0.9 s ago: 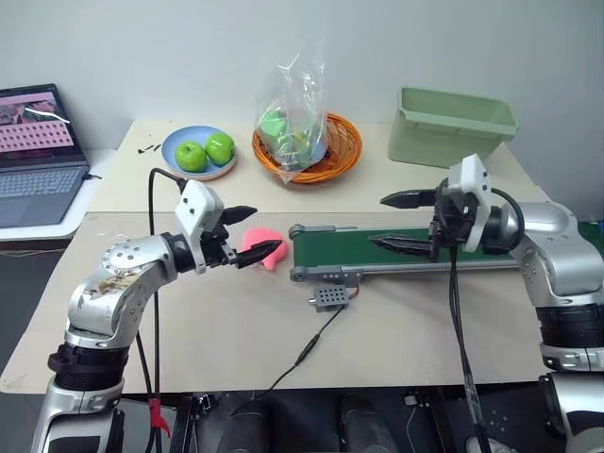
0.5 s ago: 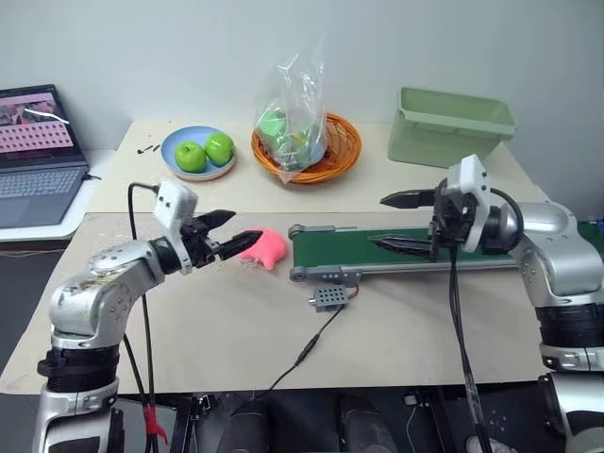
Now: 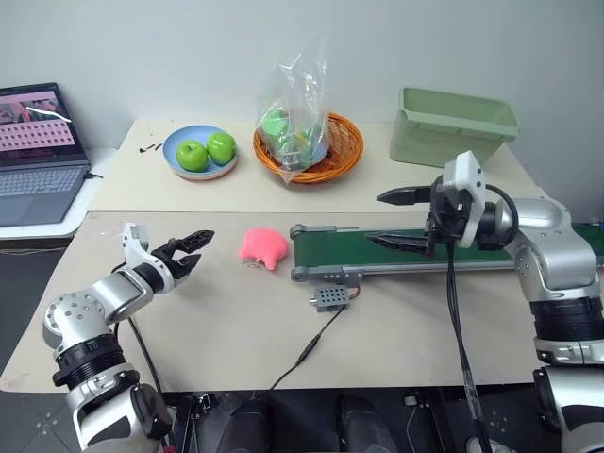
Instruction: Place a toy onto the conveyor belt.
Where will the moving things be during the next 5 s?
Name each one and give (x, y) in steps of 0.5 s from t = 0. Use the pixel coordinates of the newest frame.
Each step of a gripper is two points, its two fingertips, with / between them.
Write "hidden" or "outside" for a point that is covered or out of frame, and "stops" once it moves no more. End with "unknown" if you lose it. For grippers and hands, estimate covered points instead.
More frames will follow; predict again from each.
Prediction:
pink plush toy: (263, 246) (263, 246) (260, 239) (251, 219) (255, 187) (289, 194) (309, 205) (322, 221) (318, 238) (368, 241) (420, 240)
left gripper: (201, 255)/(215, 232) (227, 252)/(241, 229) (238, 245)/(251, 226) (233, 225)/(241, 213) (240, 193)/(243, 186) (279, 199)/(280, 201) (300, 211)/(300, 215) (313, 225)/(313, 228) (310, 243)/(310, 246) (310, 201)/(318, 245) (291, 199)/(308, 237)
right gripper: (377, 198)/(365, 237) (381, 200)/(369, 238) (386, 198)/(373, 236) (387, 197)/(374, 235) (386, 195)/(374, 234) (384, 193)/(372, 231) (386, 193)/(373, 231) (393, 194)/(380, 233) (397, 194)/(382, 233) (398, 193)/(383, 232) (389, 186)/(376, 225)

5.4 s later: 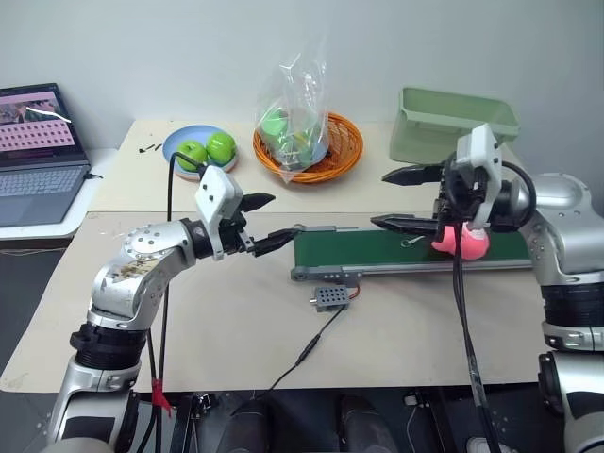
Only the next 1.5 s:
pink plush toy: (462, 240) (504, 235) (546, 229) (587, 223)
left gripper: (276, 197)/(300, 230) (277, 194)/(302, 226) (278, 189)/(304, 220) (279, 184)/(306, 214)

